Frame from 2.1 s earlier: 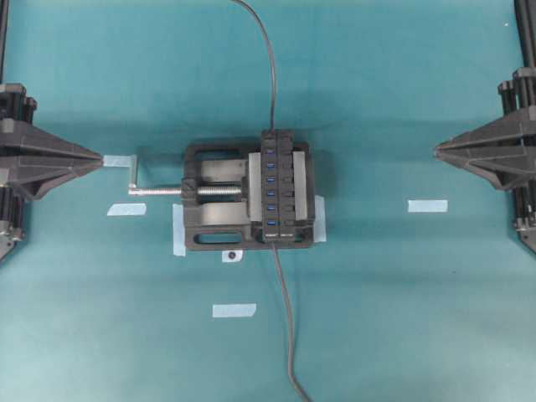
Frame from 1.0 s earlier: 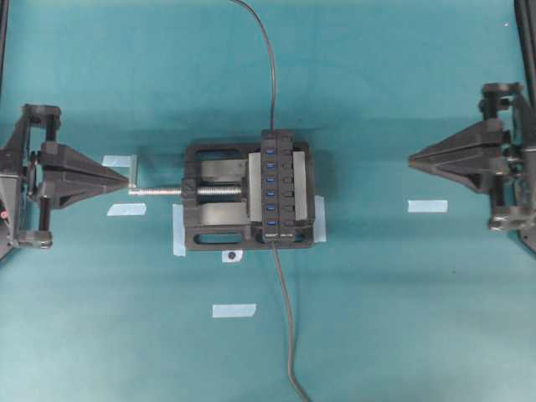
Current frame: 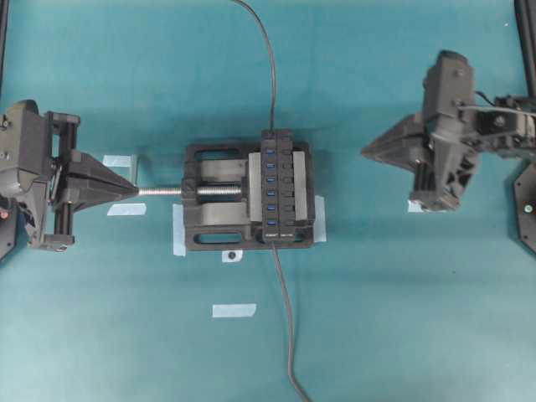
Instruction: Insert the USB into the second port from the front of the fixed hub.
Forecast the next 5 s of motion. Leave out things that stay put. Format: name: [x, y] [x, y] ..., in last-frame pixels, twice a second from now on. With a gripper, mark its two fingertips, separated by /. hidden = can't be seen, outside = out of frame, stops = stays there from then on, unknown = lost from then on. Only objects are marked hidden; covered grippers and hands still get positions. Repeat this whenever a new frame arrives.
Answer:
robot's left gripper: [142, 185]/[142, 188] [152, 186]/[151, 188] [155, 186]/[155, 188] [158, 187]/[157, 189] [158, 188]/[158, 190] stops
robot's right gripper: [365, 153]/[366, 153] [343, 135]/[343, 134] [312, 133]/[312, 132] [289, 129]/[289, 128] [287, 128]/[287, 128] [281, 137]/[283, 123] [277, 155]/[283, 109] [268, 154]/[273, 110] [265, 150]/[270, 113] [265, 145]/[268, 118] [267, 133]/[267, 129]

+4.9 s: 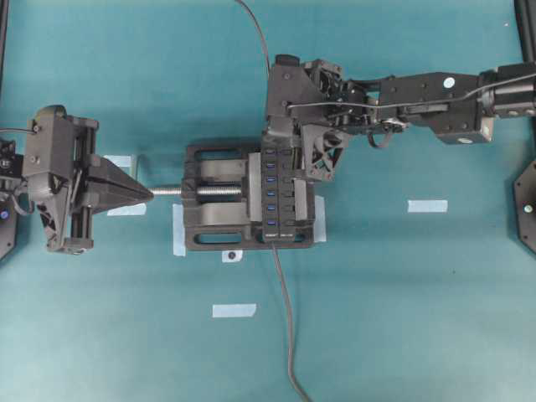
black USB plug with cable: [271, 135] [271, 135] [271, 131] [272, 122] [274, 126] [272, 144] hidden hidden hidden hidden hidden
robot's right gripper: [267, 133]/[267, 129] [266, 133]/[267, 129] [267, 132]/[267, 129] [265, 121]/[266, 117] [268, 128]/[269, 124] [266, 145]/[266, 141] [264, 167]/[264, 163] [265, 189]/[265, 185] [268, 199]/[268, 196] stops

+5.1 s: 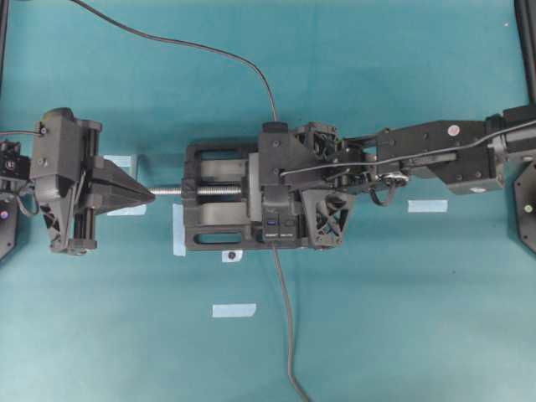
robot's right gripper: [270, 202]/[270, 199] [272, 203]/[272, 200] [277, 201]/[277, 198] [276, 200]/[276, 197] [279, 199]/[279, 196] [273, 200]/[273, 197] [276, 202]/[276, 199] [278, 204]/[278, 201] [278, 205]/[278, 201] [270, 215]/[270, 190] [270, 225]/[272, 178]

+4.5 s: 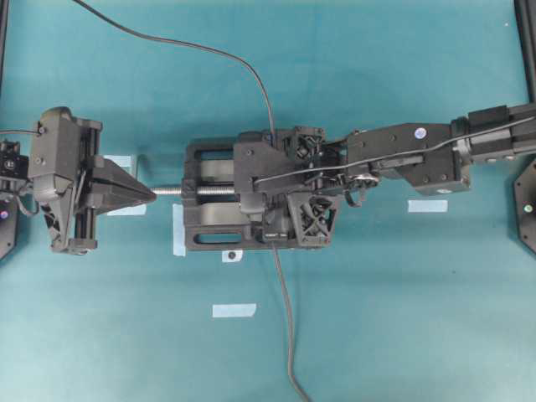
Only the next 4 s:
robot's right gripper: [270, 215]/[270, 190] [270, 225]/[272, 178] [280, 223]/[282, 175] [290, 217]/[292, 168] [307, 215]/[309, 165] [319, 213]/[320, 162] stops

